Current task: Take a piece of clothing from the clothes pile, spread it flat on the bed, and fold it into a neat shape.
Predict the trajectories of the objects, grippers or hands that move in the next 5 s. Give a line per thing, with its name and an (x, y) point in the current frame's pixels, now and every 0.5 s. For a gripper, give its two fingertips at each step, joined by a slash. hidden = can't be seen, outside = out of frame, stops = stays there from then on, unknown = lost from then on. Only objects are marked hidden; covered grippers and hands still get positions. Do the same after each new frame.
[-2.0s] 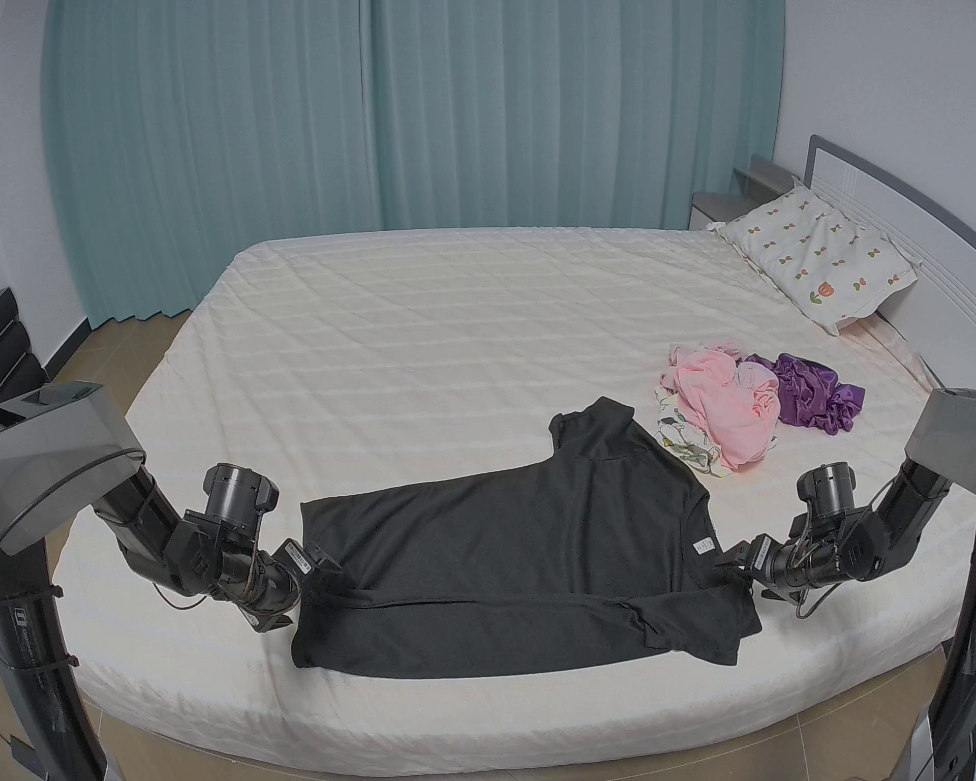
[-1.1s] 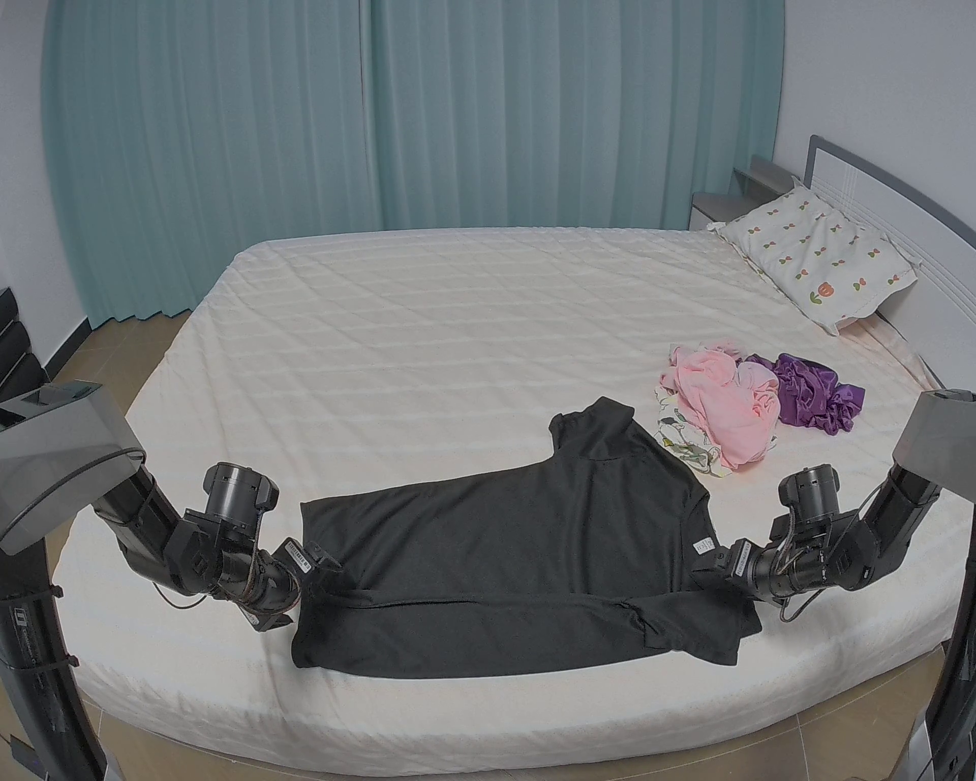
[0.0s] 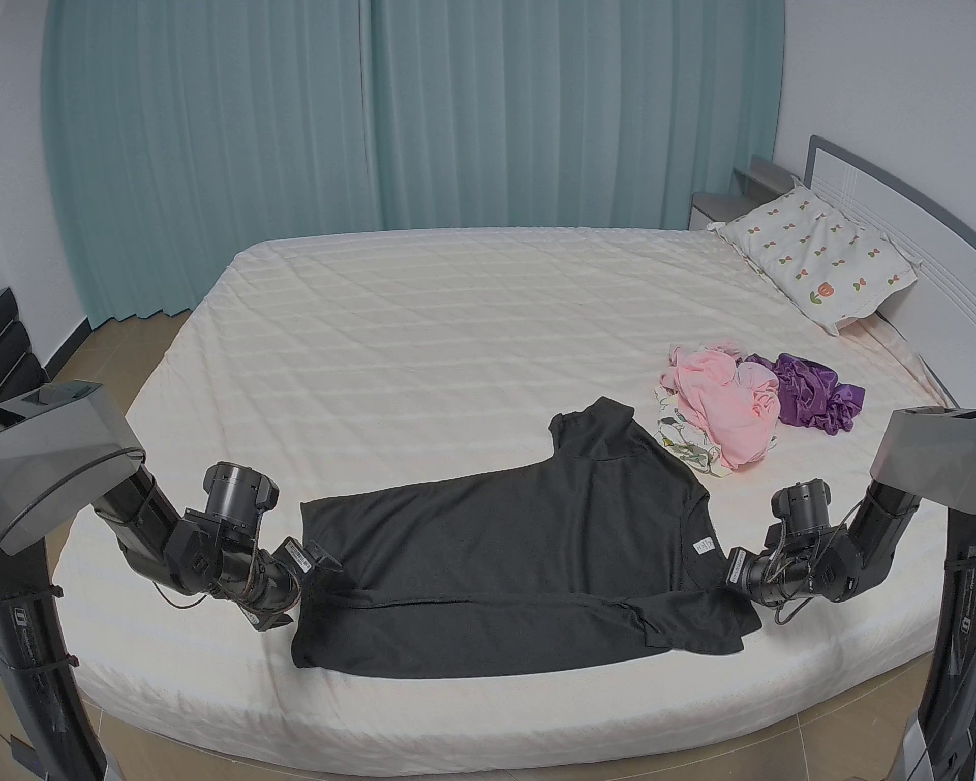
black T-shirt: (540, 566) (540, 564) (540, 565) (540, 570) (540, 591) stops
robot's left gripper: (293, 618)/(339, 568) (293, 618)/(339, 569) (293, 618)/(339, 569) (293, 621)/(340, 572) (285, 636)/(341, 602) (300, 637)/(355, 612) (315, 617)/(318, 615) (305, 614)/(308, 612) stops
robot's right gripper: (721, 581)/(723, 582) (731, 565)/(733, 567) (714, 558)/(743, 574) (720, 534)/(751, 581) (727, 532)/(757, 581) (724, 535)/(754, 583) (724, 536)/(755, 584) (717, 550)/(755, 580) (705, 589)/(747, 601) (725, 599)/(730, 600) (732, 581)/(734, 582)

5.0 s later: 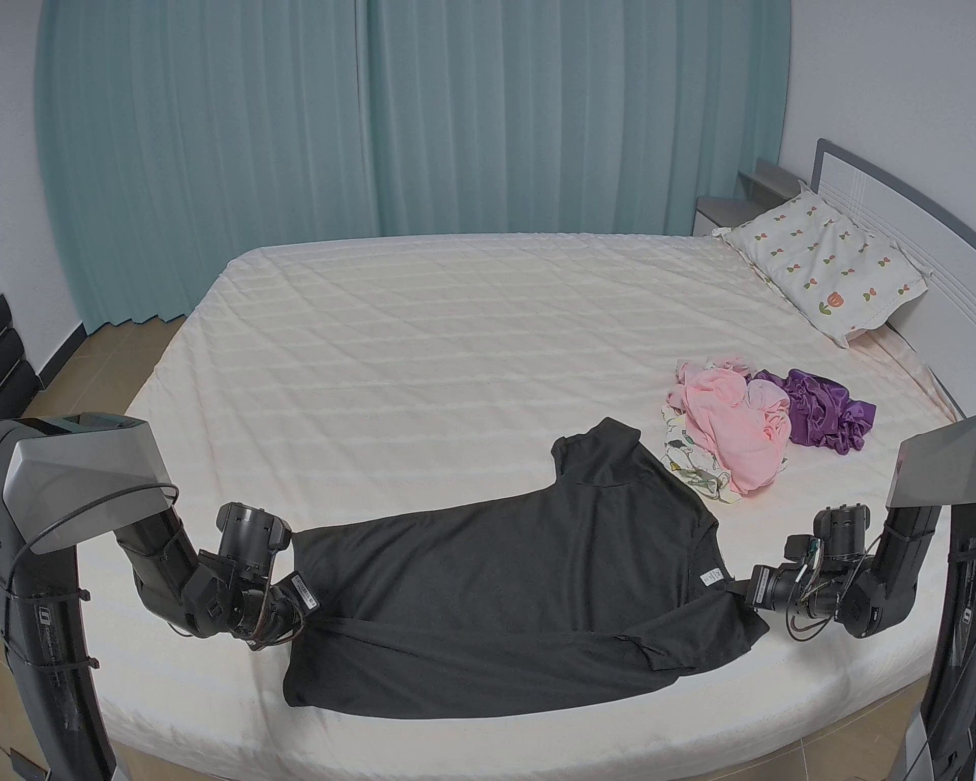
black T-shirt: (538, 598) (532, 592) (528, 589) (528, 589) (526, 588) (514, 589) (490, 599) (486, 613) stops
robot's left gripper: (304, 615)/(307, 613) (293, 610)/(296, 608) (290, 608)/(293, 606) (275, 625)/(320, 595) (275, 627)/(325, 587) (277, 627)/(327, 586) (277, 625)/(325, 583) (270, 626)/(317, 583) (260, 610)/(303, 563) (242, 616)/(289, 576) (234, 637)/(287, 606)
robot's right gripper: (732, 581)/(734, 582) (737, 557)/(739, 558) (730, 551)/(732, 551) (705, 555)/(733, 564) (712, 528)/(741, 562) (712, 525)/(739, 562) (705, 528)/(733, 564) (703, 536)/(732, 572) (704, 536)/(732, 571) (703, 540)/(732, 574) (700, 545)/(729, 579)

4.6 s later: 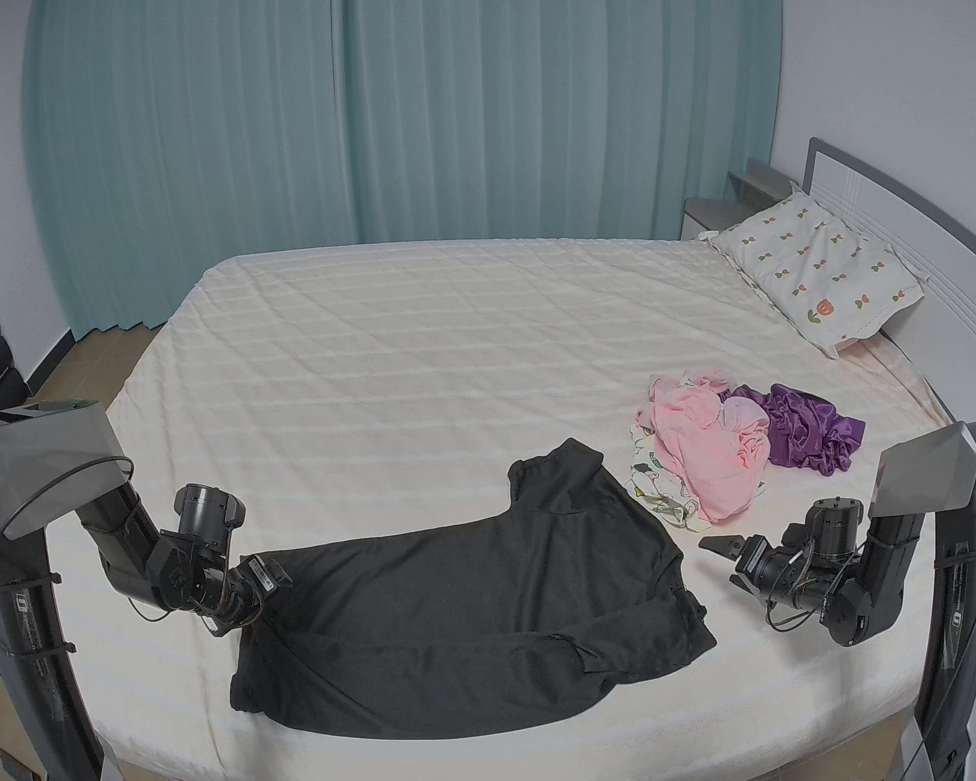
robot's left gripper: (239, 621)/(289, 582) (240, 649)/(295, 624) (228, 679)/(289, 675) (229, 699)/(233, 700) (220, 724)/(224, 725) (190, 704)/(254, 718) (209, 616)/(263, 593) (250, 565)/(299, 538) (245, 566)/(288, 537) (239, 567)/(278, 538) (245, 568)/(270, 553)

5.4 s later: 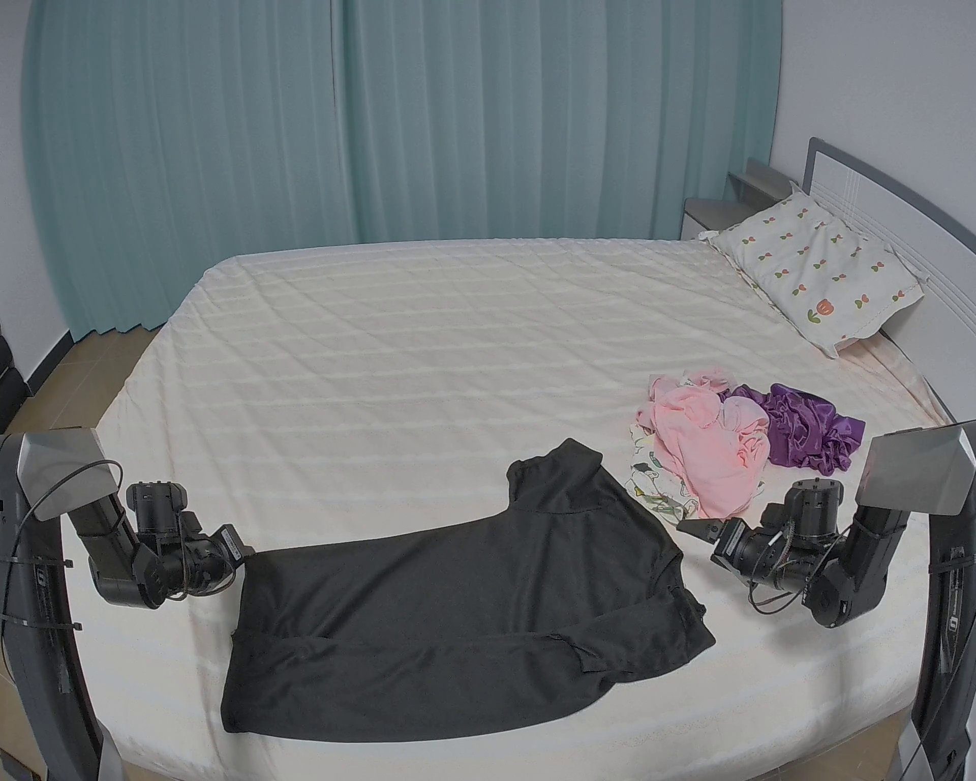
robot's left gripper: (251, 552)/(253, 550) (244, 541)/(245, 539) (243, 542)/(245, 539) (242, 540)/(244, 538) (242, 538)/(244, 536) (233, 530)/(235, 527) (228, 520)/(230, 518) (225, 540)/(227, 538) (223, 574)/(226, 573) (231, 618)/(234, 618) (216, 644)/(266, 633)
robot's right gripper: (679, 522)/(711, 553) (624, 470)/(667, 493) (584, 466)/(631, 483) (598, 476)/(622, 485) (618, 476)/(620, 477) (629, 456)/(632, 457) (649, 441)/(651, 442) (654, 467)/(657, 469) (664, 525)/(667, 525) (665, 571)/(672, 572) (645, 553)/(691, 564)

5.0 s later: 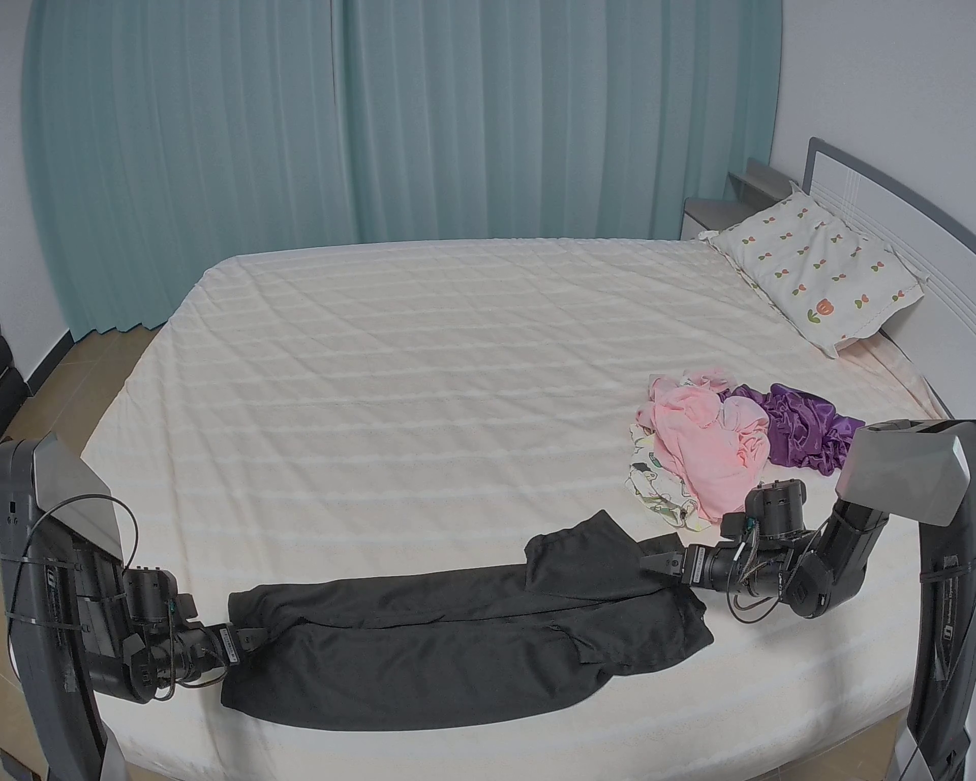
robot's left gripper: (216, 644)/(266, 634) (217, 624)/(250, 584) (213, 616)/(242, 572) (213, 617)/(242, 574) (213, 618)/(242, 574) (213, 619)/(243, 576) (213, 619)/(243, 576) (211, 601)/(242, 560) (220, 593)/(259, 559) (239, 582)/(241, 580) (220, 577)/(222, 574)
robot's right gripper: (645, 556)/(691, 566) (618, 522)/(663, 536) (611, 535)/(640, 544) (636, 549)/(639, 550) (656, 555)/(658, 556) (658, 571)/(674, 576) (619, 532)/(668, 548) (579, 534)/(633, 554) (612, 530)/(659, 563) (627, 527)/(672, 562) (630, 528)/(675, 563)

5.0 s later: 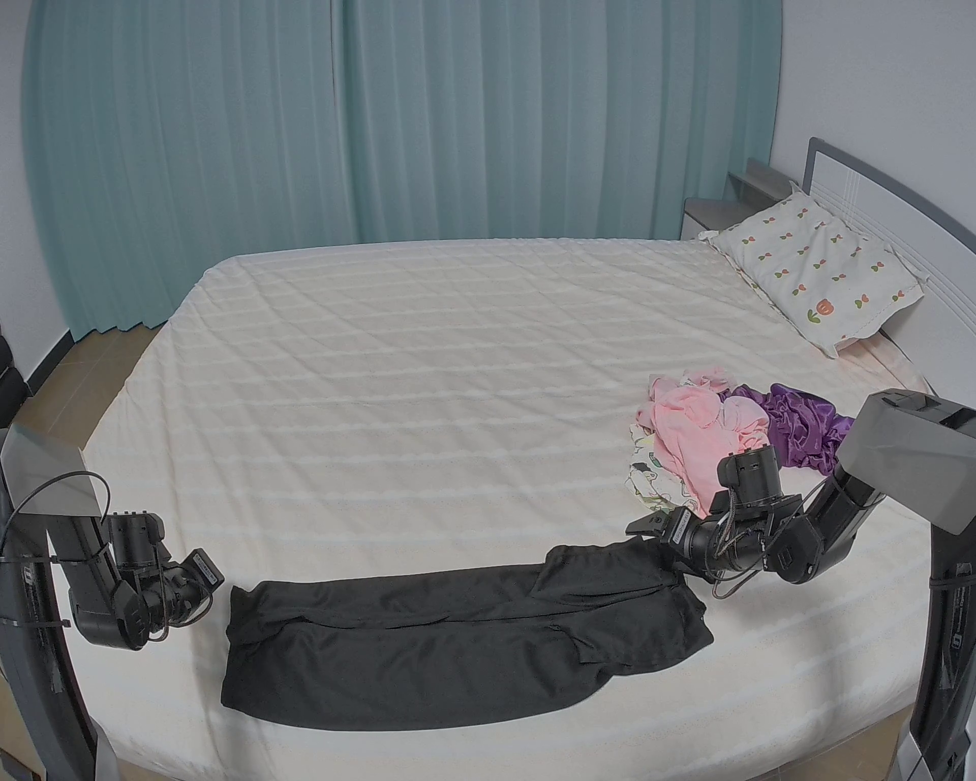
black T-shirt: (471, 638) (471, 638) (471, 638) (470, 637) (468, 636) (467, 635) (467, 612) (466, 608) stops
robot's left gripper: (220, 577)/(222, 574) (223, 600)/(261, 565) (238, 589)/(242, 587) (220, 561)/(222, 559) (218, 563)/(228, 550) (209, 590)/(242, 549) (220, 624)/(263, 592) (226, 631)/(272, 605) (235, 644)/(238, 643) (224, 664)/(227, 664) (223, 675)/(226, 674)

